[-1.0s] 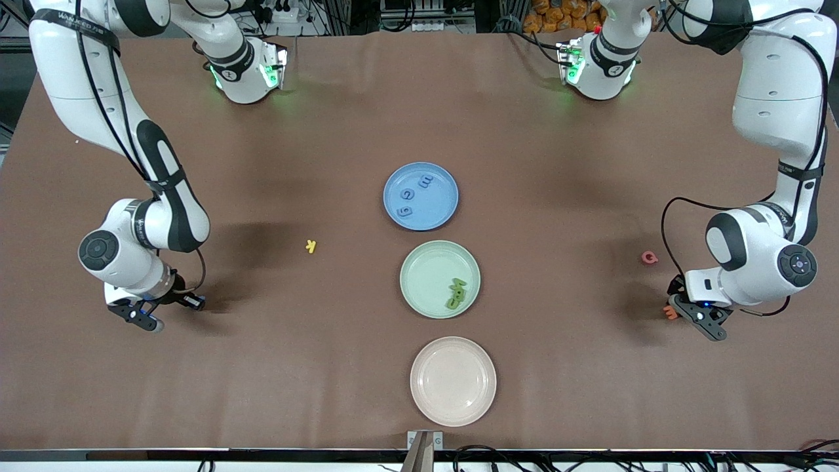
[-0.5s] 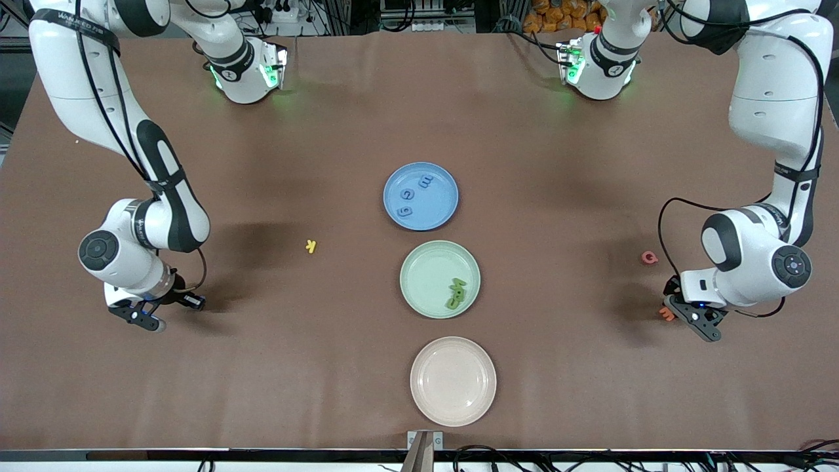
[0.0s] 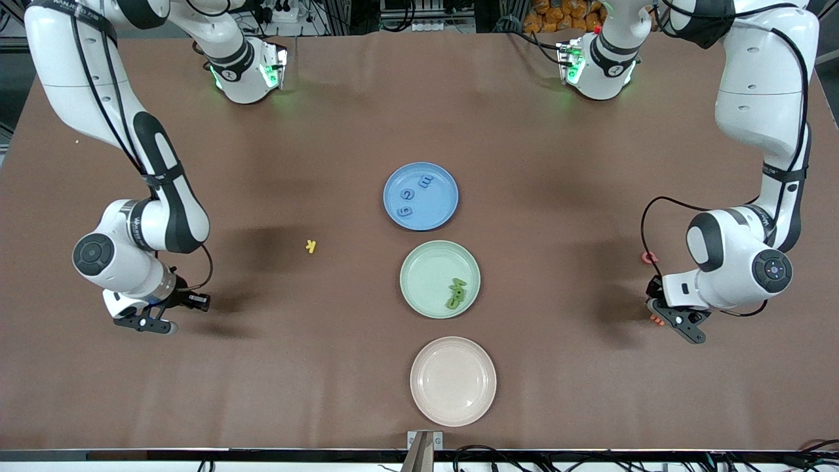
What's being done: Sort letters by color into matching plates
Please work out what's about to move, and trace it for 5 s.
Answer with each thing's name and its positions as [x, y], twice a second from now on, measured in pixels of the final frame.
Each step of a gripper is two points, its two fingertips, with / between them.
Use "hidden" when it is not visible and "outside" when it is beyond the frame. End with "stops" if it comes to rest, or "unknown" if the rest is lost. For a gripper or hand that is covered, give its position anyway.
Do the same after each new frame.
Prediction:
robot's left gripper: [649, 302]/[661, 311] [631, 299]/[644, 307] [578, 296]/[592, 302] [520, 284]/[534, 287] [480, 284]/[494, 285] [455, 291]/[469, 290] [448, 291]/[467, 290] [442, 293]/[476, 291] [465, 303]/[501, 302] [501, 292]/[541, 295] [586, 268]/[633, 274]
robot's right gripper: [193, 305]/[205, 307] [231, 307]/[244, 307] [289, 286]/[302, 284] [346, 257]/[358, 254] [385, 229]/[396, 223] [402, 209]/[414, 204] [390, 213]/[422, 202] [350, 247]/[384, 237] [275, 282]/[312, 275] [210, 299]/[249, 297] [151, 300]/[194, 298]

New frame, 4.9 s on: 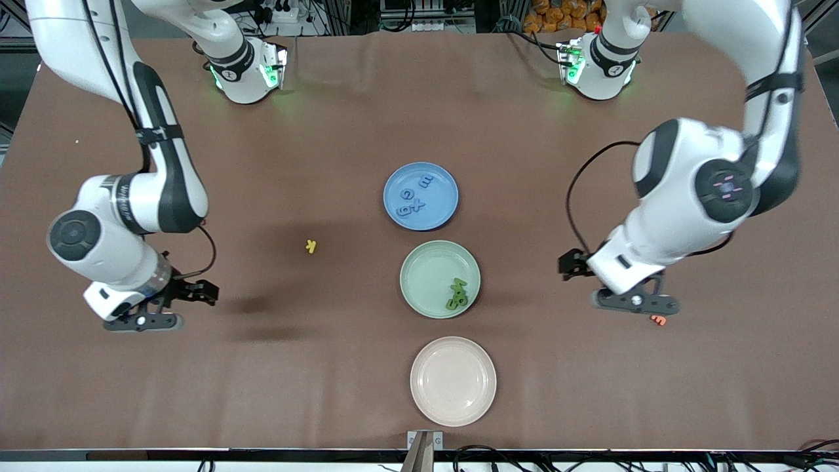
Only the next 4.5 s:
robot's left gripper: [567, 276]/[612, 282] [623, 247]/[674, 252] [681, 209]/[736, 211] [684, 184]/[739, 186] [684, 183]/[739, 185] [684, 183]/[739, 185] [684, 183]/[739, 185] [682, 184]/[737, 186] [719, 180]/[777, 178] [717, 179]/[775, 177]
robot's right gripper: [169, 303]/[210, 301] [108, 282]/[154, 281] [73, 251]/[124, 250] [48, 224]/[103, 223] [43, 201]/[100, 200] [65, 211]/[118, 211] [90, 203]/[142, 201] [102, 195]/[153, 192] stops

